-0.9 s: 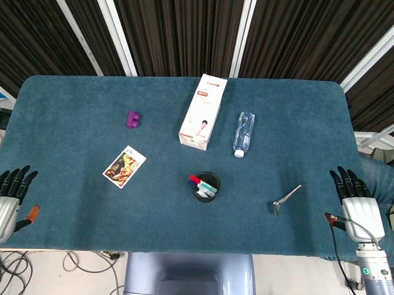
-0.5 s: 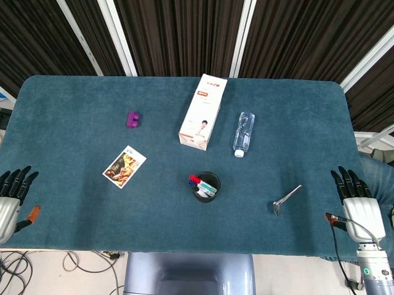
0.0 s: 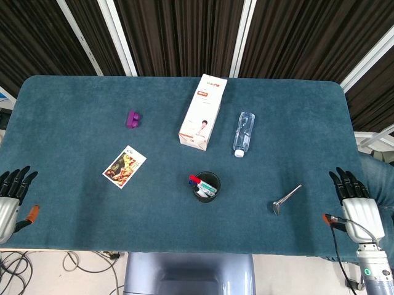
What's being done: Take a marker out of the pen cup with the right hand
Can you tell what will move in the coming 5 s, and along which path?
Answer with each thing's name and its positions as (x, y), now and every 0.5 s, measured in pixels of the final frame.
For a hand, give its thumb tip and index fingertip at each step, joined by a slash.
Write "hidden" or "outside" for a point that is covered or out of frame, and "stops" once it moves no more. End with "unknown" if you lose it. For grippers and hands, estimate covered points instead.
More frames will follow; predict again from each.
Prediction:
white marker with black cap: (200, 192) (200, 192) (200, 192) (200, 192) (200, 192) (200, 192) (200, 192) (200, 192) (200, 192) (202, 192) (205, 182)
left hand: (38, 206)/(38, 172) (37, 205)/(37, 172) (35, 205)/(34, 172) (33, 204)/(30, 171) stops
right hand: (323, 215)/(329, 172) (310, 224)/(316, 178) (283, 209)/(278, 164) (244, 193)/(233, 165) (218, 193)/(209, 175) (196, 194)/(190, 181) (188, 192)/(185, 181) (191, 190)/(189, 183) (193, 190)/(191, 184) (195, 190)/(195, 185) (204, 178)/(205, 172)

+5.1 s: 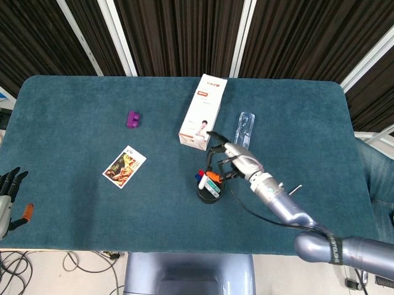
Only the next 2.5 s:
white marker with black cap: (205, 178) (230, 157) (247, 164) (237, 177) (224, 170) (225, 170)
right hand: (207, 173)/(208, 168) (235, 154)/(238, 148) (248, 160)/(251, 154) (238, 176)/(238, 165) (237, 177)/(234, 142) (281, 179)/(283, 137)

